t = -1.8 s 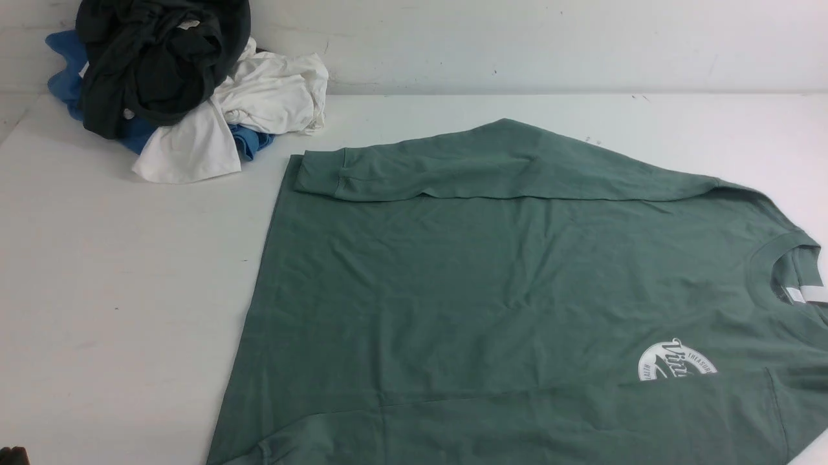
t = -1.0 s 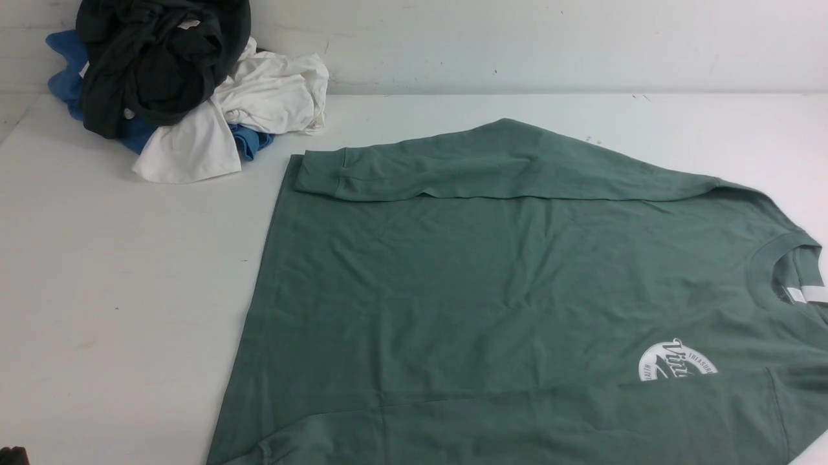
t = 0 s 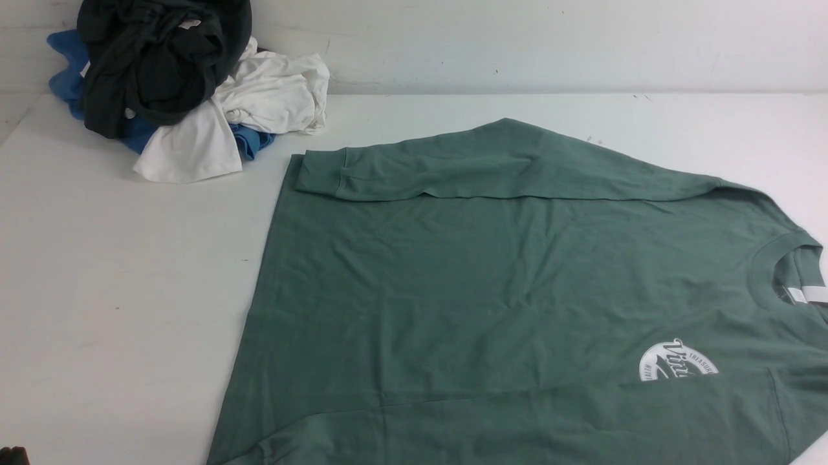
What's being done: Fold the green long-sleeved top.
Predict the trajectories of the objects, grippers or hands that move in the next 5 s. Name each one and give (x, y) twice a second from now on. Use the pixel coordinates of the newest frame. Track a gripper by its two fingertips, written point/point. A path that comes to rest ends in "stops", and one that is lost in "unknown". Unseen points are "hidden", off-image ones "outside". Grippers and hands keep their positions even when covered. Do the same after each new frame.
robot's left gripper: outside (67, 444)/(67, 444) (79, 434)/(79, 434) (55, 350)/(55, 350) (103, 367)/(103, 367) (243, 438)/outside (262, 444)/outside outside (259, 430)/(261, 434) (304, 250)/(307, 254) (316, 230)/(319, 233)
robot's right gripper: outside outside outside outside outside (724, 416)/(724, 416) (724, 417)/(724, 417) (724, 424)/(724, 424) (726, 425)/(726, 425) (766, 357)/(766, 357) (729, 331)/(744, 327)

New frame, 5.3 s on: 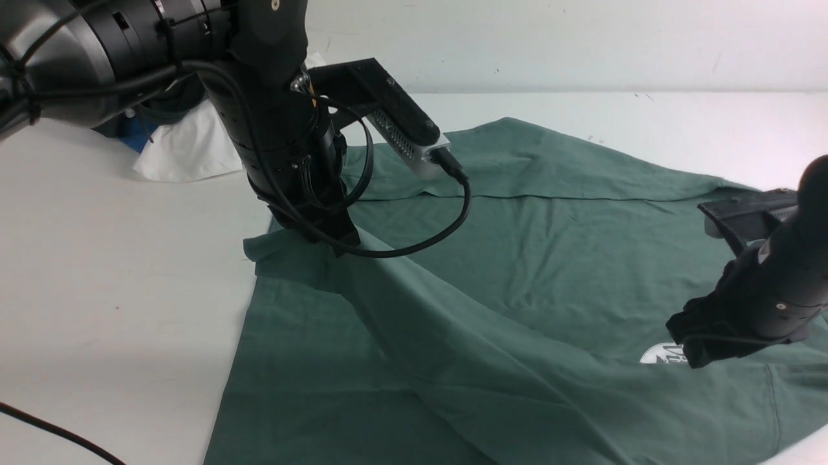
green long-sleeved top: (516, 318) (516, 318) (513, 315) (508, 311) (507, 310) (507, 310) (507, 310) (507, 310) (507, 310) (506, 309) (499, 305)
robot's left gripper: (316, 230)/(318, 233) (315, 230)/(318, 233) (305, 224)/(307, 228) (306, 190)/(308, 194) (319, 187)/(321, 190) (326, 179)/(331, 186) (293, 158)/(329, 179) (280, 154)/(317, 155) (306, 173)/(340, 174) (329, 156)/(331, 156) (324, 139)/(328, 140)
robot's right gripper: (694, 357)/(732, 348) (688, 378)/(718, 371) (717, 354)/(718, 354) (756, 284)/(757, 284) (739, 301)/(740, 301) (715, 308)/(726, 306) (707, 252)/(741, 246) (714, 210)/(749, 203) (717, 217)/(751, 210) (717, 218)/(752, 210) (704, 221)/(738, 213)

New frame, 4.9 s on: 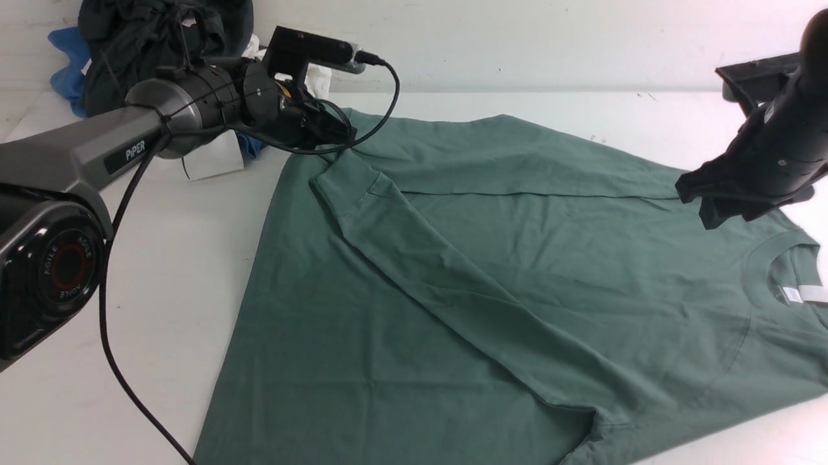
robot's left gripper: (325, 129)/(327, 130) (296, 149)/(327, 154) (299, 162)/(335, 163) (314, 167)/(325, 168) (316, 130)/(321, 130) (318, 54)/(324, 54) (301, 119)/(308, 119) (274, 234)/(280, 235) (252, 283)/(286, 294) (298, 338)/(322, 386) outside
robot's right gripper: (707, 220)/(741, 213) (703, 221)/(736, 213) (703, 221)/(736, 213) (703, 221)/(736, 213) (703, 221)/(736, 214) (697, 220)/(730, 213) (707, 218)/(740, 208) (721, 220)/(754, 209) (729, 204)/(764, 193) (700, 135)/(733, 123) (691, 457)/(715, 419)

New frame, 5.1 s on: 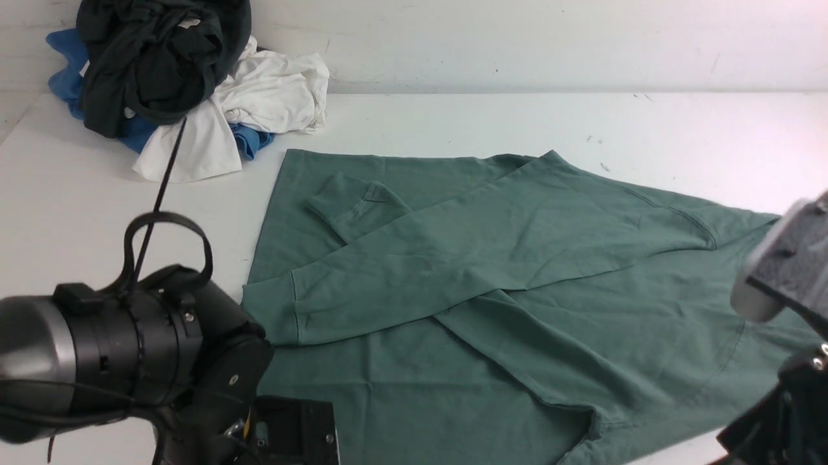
green long-sleeved top: (497, 316) (497, 316) (490, 319) (482, 324) (485, 308) (489, 291) (492, 273) (492, 253) (492, 234) (495, 223) (501, 219)
robot's left gripper: outside outside outside outside outside outside (163, 345)/(163, 348) (171, 182)/(172, 185) (204, 121)/(205, 123) (254, 151)/(255, 153) (260, 131)/(262, 134)
robot's right gripper: outside/(727, 444) outside (796, 463)/(812, 412) (716, 448)/(726, 403) (702, 462)/(700, 423) (698, 429)/(698, 426) (713, 293)/(713, 291) (697, 198)/(697, 196) (666, 163)/(666, 161) (635, 179)/(636, 177) (630, 161)/(631, 160)

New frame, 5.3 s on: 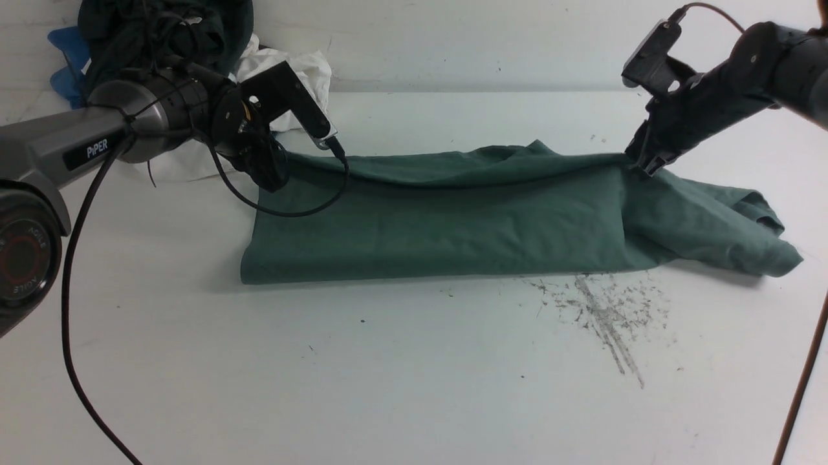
green long-sleeved top: (505, 217) (505, 217) (505, 217) (505, 217) (507, 215) (514, 210) (511, 212) (506, 215) (502, 217) (499, 218) (486, 207)
robot's left gripper: (257, 140)/(267, 153) (236, 121)/(260, 137) (311, 203)/(311, 203) (317, 220)/(317, 220) (322, 260)/(322, 260) (309, 249)/(309, 249) (283, 241)/(283, 241) (283, 243)/(283, 243) (279, 240)/(279, 240) (279, 235)/(279, 235) (277, 244)/(277, 244)
robot's right gripper: (628, 152)/(633, 146) (647, 135)/(671, 118) (721, 174)/(751, 160) (774, 256)/(805, 252) (765, 259)/(780, 256) (800, 178)/(805, 177) (785, 163)/(790, 162) (787, 207)/(795, 207) (785, 113)/(826, 113) (551, 182)/(551, 182) (502, 169)/(502, 169)

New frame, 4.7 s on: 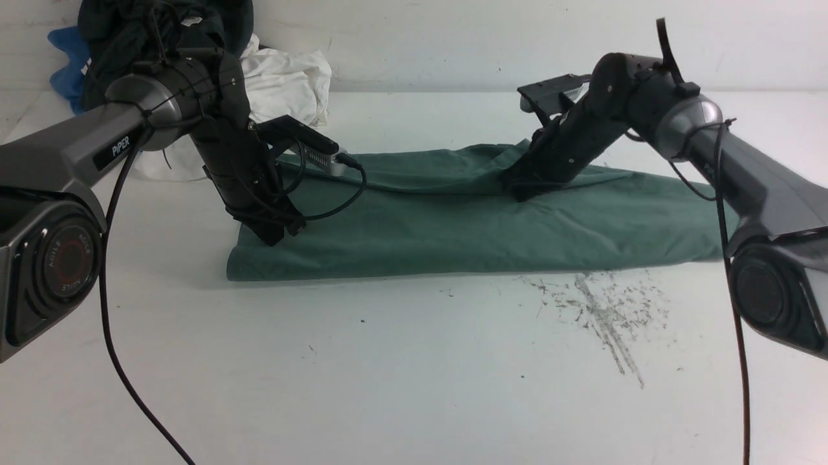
green long-sleeved top: (498, 218) (479, 199) (479, 199) (479, 199) (475, 203) (453, 237) (421, 311) (422, 313) (431, 318) (455, 333) (459, 336)
robot's left gripper: (278, 241)/(278, 241) (276, 246)/(276, 246) (275, 250)/(275, 250) (275, 251)/(275, 251) (269, 251)/(269, 251) (236, 291)/(236, 291) (178, 404)/(178, 404) (171, 310)/(171, 310) (186, 334)/(186, 334) (189, 334)/(189, 334) (197, 317)/(197, 317)
robot's right gripper: (514, 193)/(514, 193) (504, 158)/(504, 158) (555, 119)/(557, 120) (627, 159)/(634, 157) (631, 193)/(633, 193) (639, 248)/(640, 248) (697, 359)/(698, 359) (693, 204)/(694, 204) (681, 275)/(682, 275) (748, 352)/(749, 351) (635, 227)/(635, 227)

